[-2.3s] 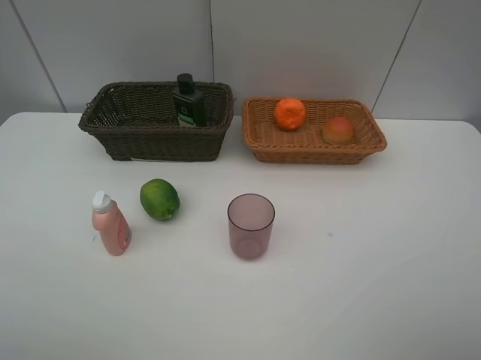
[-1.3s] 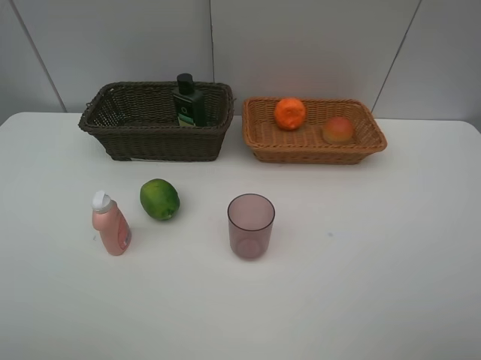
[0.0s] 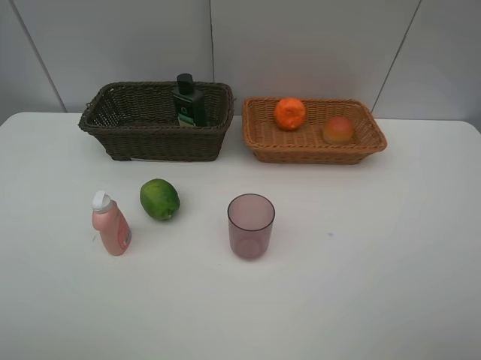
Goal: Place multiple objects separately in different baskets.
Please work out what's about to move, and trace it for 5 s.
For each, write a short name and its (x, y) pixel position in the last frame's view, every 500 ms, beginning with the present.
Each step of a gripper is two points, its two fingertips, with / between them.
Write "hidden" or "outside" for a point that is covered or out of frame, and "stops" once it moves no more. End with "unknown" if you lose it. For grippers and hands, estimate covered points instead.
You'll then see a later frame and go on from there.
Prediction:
left gripper: outside outside outside outside outside (0, 168)/(2, 181) (18, 182)/(61, 196) (34, 194)/(94, 207) (51, 196)/(108, 207) (62, 204)/(117, 216) (71, 224)/(124, 236)

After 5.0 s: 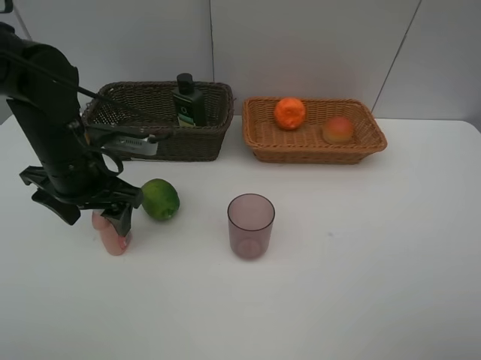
pink bottle with white cap: (111, 223) (111, 223) (111, 223) (109, 218) (108, 213) (100, 171) (83, 82) (91, 63) (114, 82) (133, 100) (142, 107)
left gripper: (71, 224)/(124, 236) (80, 226)/(130, 238) (83, 227)/(131, 238) (86, 221)/(125, 230) (89, 215)/(119, 223) (84, 171)/(111, 179) (66, 81)/(96, 89) (78, 64)/(102, 68) (103, 84)/(124, 89) (118, 100)/(141, 104) (114, 99)/(148, 104)

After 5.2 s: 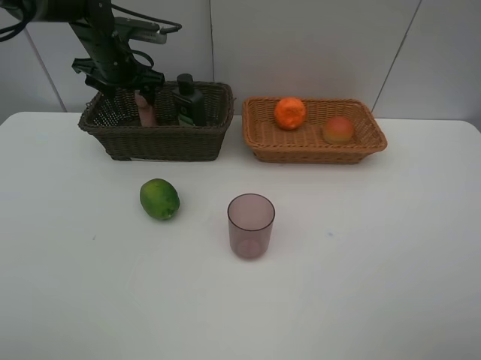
left gripper: (111, 99)/(151, 104) (107, 100)/(148, 105) (98, 101)/(140, 106) (133, 84)/(177, 99) (189, 94)/(233, 115) (221, 121)/(264, 148) (229, 137)/(270, 168) (226, 156)/(261, 191) (218, 174)/(248, 213) (217, 182)/(245, 219) (219, 191)/(246, 228)

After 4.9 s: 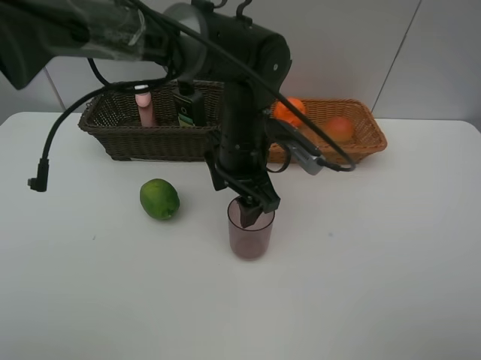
translucent purple cup: (251, 226) (251, 226) (254, 225) (252, 224) (249, 221) (248, 220) (261, 188) (278, 146) (258, 116) (208, 95) (158, 74)
left gripper: (218, 190)/(245, 227) (222, 197)/(250, 232) (222, 203)/(250, 228) (227, 212)/(243, 223) (229, 213)/(242, 221) (230, 214)/(241, 220) (242, 180)/(253, 186) (258, 137)/(268, 143) (237, 108)/(247, 113) (188, 89)/(198, 93) (138, 70)/(148, 73)

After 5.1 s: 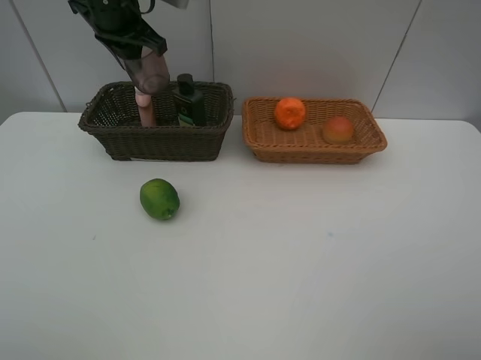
translucent purple cup: (147, 69) (135, 95) (146, 100) (156, 107) (160, 113) stops
left gripper: (126, 65)/(136, 68) (113, 88)/(123, 88) (127, 94)/(136, 94) (130, 93)/(145, 99) (124, 88)/(151, 101) (117, 84)/(153, 100) (114, 76)/(153, 91) (117, 62)/(163, 76) (118, 90)/(169, 97) (119, 118)/(175, 117) (113, 128)/(172, 122)

